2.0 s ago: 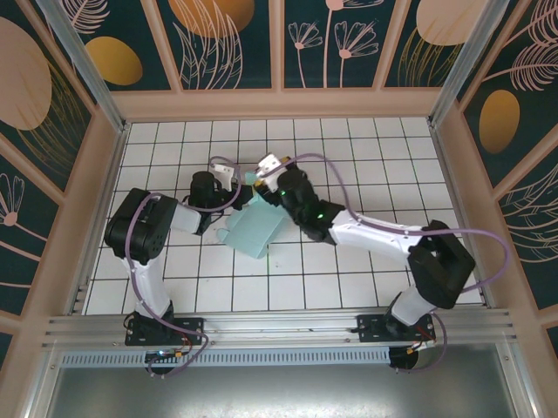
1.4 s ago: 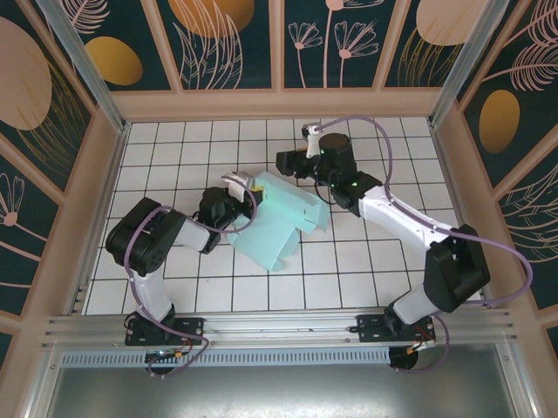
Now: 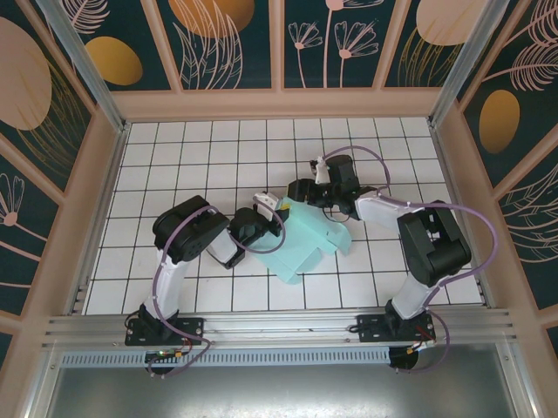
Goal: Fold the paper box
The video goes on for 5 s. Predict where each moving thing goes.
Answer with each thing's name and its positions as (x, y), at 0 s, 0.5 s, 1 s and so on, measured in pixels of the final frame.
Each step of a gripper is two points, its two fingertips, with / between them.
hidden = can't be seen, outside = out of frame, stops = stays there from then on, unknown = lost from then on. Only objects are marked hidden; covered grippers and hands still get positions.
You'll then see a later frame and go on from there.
light blue paper box: (302, 236) (298, 237) (298, 236) (296, 235) (280, 237) (297, 233) (297, 234) (298, 234) (297, 233) (298, 233) (296, 219)
robot's right gripper: (287, 192)/(299, 195) (288, 194)/(296, 196) (288, 192)/(297, 193) (289, 191)/(298, 191) (286, 193)/(295, 193) (286, 193)/(295, 193) (286, 194)/(298, 194) (287, 194)/(298, 197) (290, 193)/(298, 194) (289, 193)/(297, 194) (296, 184)/(311, 186)

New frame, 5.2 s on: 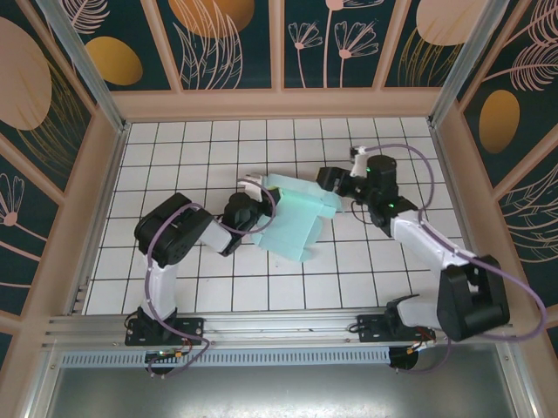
light blue paper box: (295, 213) (288, 201) (282, 191) (282, 191) (282, 191) (283, 192) (281, 191) (278, 190) (273, 189) (267, 190) (266, 191)
robot's left gripper: (276, 187)/(277, 187) (265, 176)/(265, 176) (269, 175)/(269, 175) (269, 174)/(269, 174) (270, 175)/(270, 175) (269, 176)/(270, 175) (268, 176)/(269, 176) (266, 176)/(266, 176) (247, 176)/(247, 176) (237, 177)/(238, 176) (234, 179)/(235, 178)
robot's right gripper: (317, 173)/(332, 176) (338, 183)/(348, 187) (312, 186)/(317, 189) (306, 183)/(310, 186) (306, 175)/(309, 177) (304, 178)/(306, 180) (305, 180)/(306, 181) (311, 175)/(318, 180) (314, 150)/(329, 152) (252, 136)/(269, 133) (256, 149)/(268, 148)

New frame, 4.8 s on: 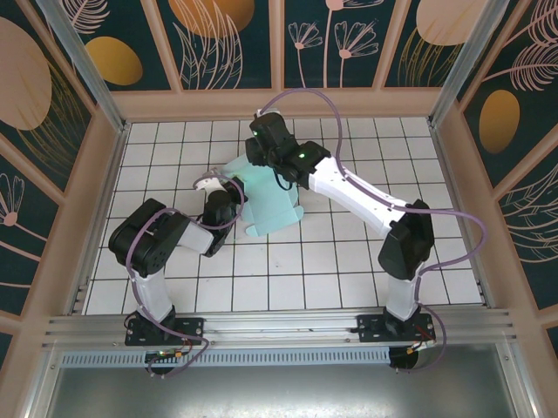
light blue paper box: (266, 191) (266, 191) (266, 192) (266, 192) (269, 193) (277, 196) stops
robot's left gripper: (234, 178)/(235, 177) (234, 179)/(235, 179) (234, 180)/(235, 179) (234, 180)/(235, 180) (239, 180)/(240, 180) (255, 178)/(256, 178) (259, 176)/(260, 175) (257, 178)/(258, 178) (255, 182)/(256, 182) stops
robot's right gripper: (253, 145)/(267, 143) (256, 151)/(265, 151) (259, 152)/(259, 152) (255, 153)/(262, 153) (289, 141)/(304, 139) (309, 153)/(319, 150) (290, 171)/(297, 166) (283, 173)/(292, 167) (284, 169)/(291, 165) (292, 164)/(292, 164) (291, 165)/(294, 164)

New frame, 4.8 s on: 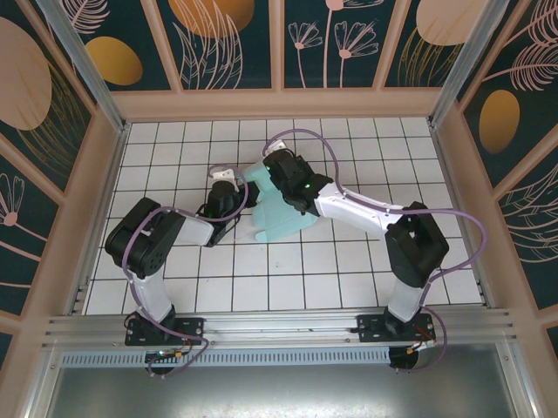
light blue paper box: (281, 197) (282, 197) (282, 198) (282, 199) (281, 199) (281, 198) (281, 198) (281, 196) (277, 198) (263, 213) (255, 228)
robot's left gripper: (255, 185)/(256, 184) (256, 185)/(257, 184) (258, 184)/(259, 184) (259, 184)/(259, 184) (259, 184)/(259, 184) (258, 184)/(259, 184) (258, 185)/(259, 184) (262, 178)/(262, 178) (259, 179)/(260, 179) (248, 183)/(249, 183) (237, 214)/(238, 215)
robot's right gripper: (292, 165)/(294, 164) (292, 165)/(297, 162) (298, 164)/(299, 163) (298, 163)/(299, 162) (296, 164)/(303, 160) (294, 165)/(303, 160) (293, 167)/(304, 161) (280, 168)/(303, 156) (304, 152)/(330, 148) (315, 161)/(338, 159) (314, 179)/(336, 175)

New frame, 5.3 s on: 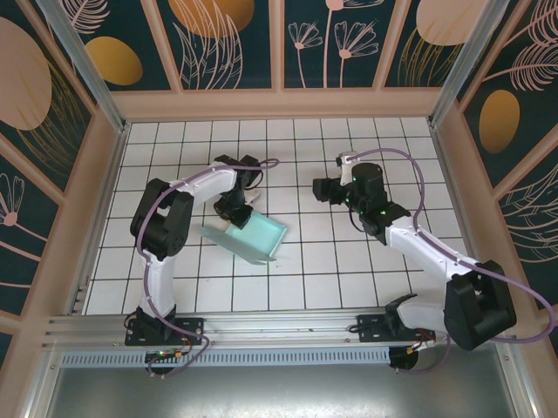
light blue paper box: (249, 237) (251, 233) (251, 233) (266, 223) (281, 212) (285, 202) (275, 193) (269, 186) stops
robot's left gripper: (233, 225)/(238, 227) (242, 204)/(260, 215) (207, 163)/(239, 165) (160, 189)/(191, 178) (170, 190)/(200, 181) (179, 188)/(208, 180) (182, 187)/(211, 180) (182, 187)/(211, 180) (196, 181)/(225, 180) (222, 154)/(241, 164) (238, 155)/(247, 164)
robot's right gripper: (317, 180)/(339, 177) (312, 186)/(333, 182) (291, 197)/(311, 190) (258, 213)/(277, 203) (297, 207)/(318, 202) (322, 211)/(340, 210) (306, 235)/(316, 233) (260, 226)/(272, 221) (299, 188)/(317, 183) (306, 175)/(322, 166) (309, 173)/(325, 164)

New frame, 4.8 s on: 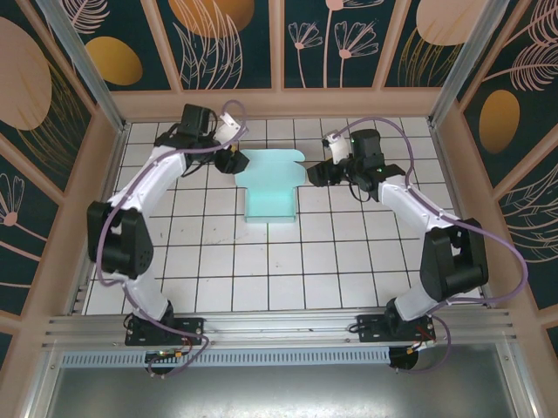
light blue paper box: (270, 185) (270, 186) (271, 185) (271, 185) (272, 185) (274, 187) (278, 191) (279, 192) (279, 192) (279, 180) (281, 168)
robot's left gripper: (234, 150)/(246, 161) (239, 166)/(243, 171) (238, 170)/(241, 173) (237, 170)/(239, 173) (237, 171)/(238, 171) (240, 175)/(240, 175) (245, 181)/(245, 181) (245, 182)/(245, 182) (245, 182)/(245, 182) (247, 172)/(247, 172) (253, 156)/(253, 156)
robot's right gripper: (309, 171)/(325, 162) (309, 172)/(326, 164) (311, 174)/(327, 165) (311, 174)/(328, 166) (311, 173)/(328, 164) (311, 173)/(328, 164) (310, 177)/(320, 161) (304, 171)/(309, 160) (306, 173)/(306, 172) (306, 166)/(306, 166) (306, 158)/(306, 158)

